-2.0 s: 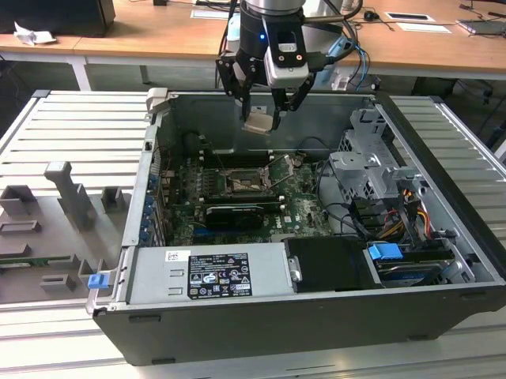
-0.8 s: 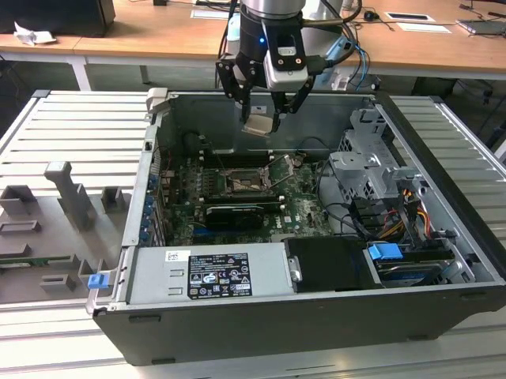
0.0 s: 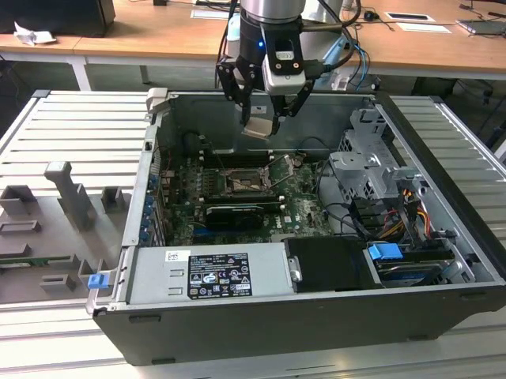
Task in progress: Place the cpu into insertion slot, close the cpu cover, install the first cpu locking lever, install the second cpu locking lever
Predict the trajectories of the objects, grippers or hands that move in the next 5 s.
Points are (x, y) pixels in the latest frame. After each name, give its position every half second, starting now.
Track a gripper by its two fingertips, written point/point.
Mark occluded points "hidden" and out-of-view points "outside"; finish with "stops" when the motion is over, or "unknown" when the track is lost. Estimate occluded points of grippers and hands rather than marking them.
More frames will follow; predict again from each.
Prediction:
silver CPU chip: (258, 128) (258, 130) (258, 131) (258, 132) (258, 133) (258, 134) (258, 135) stops
gripper: (273, 135)/(247, 128) (273, 136)/(248, 129) (273, 138)/(249, 129) (273, 139)/(250, 130) (273, 141)/(250, 131) (273, 143)/(250, 133) stops

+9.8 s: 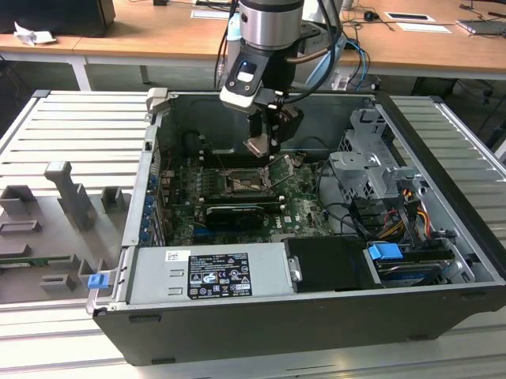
silver CPU chip: (259, 145) (259, 146) (259, 146) (259, 147) (259, 148) (259, 149) (258, 150) (258, 151) (258, 153) stops
gripper: (272, 156)/(257, 141) (271, 156)/(257, 141) (271, 157)/(257, 142) (271, 158)/(258, 142) (271, 159)/(258, 143) (270, 160)/(259, 144) (269, 161)/(260, 145) (269, 163)/(261, 146) (268, 165)/(261, 148) stops

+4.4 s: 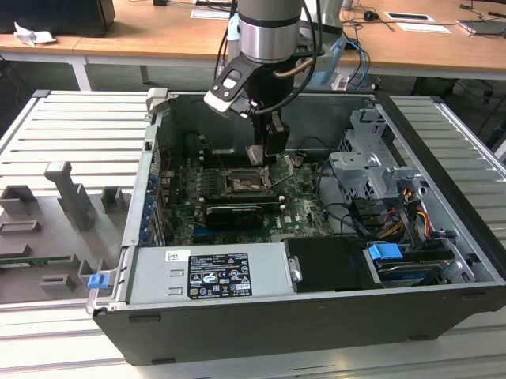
silver CPU chip: (258, 155) (258, 156) (257, 157) (257, 158) (257, 159) (257, 161) (256, 162) (256, 163) stops
gripper: (268, 166)/(261, 149) (268, 167)/(261, 150) (267, 169)/(261, 152) (267, 171)/(261, 154) (267, 172)/(261, 155) (266, 174)/(261, 156) (266, 175)/(261, 158) (266, 176)/(261, 159) stops

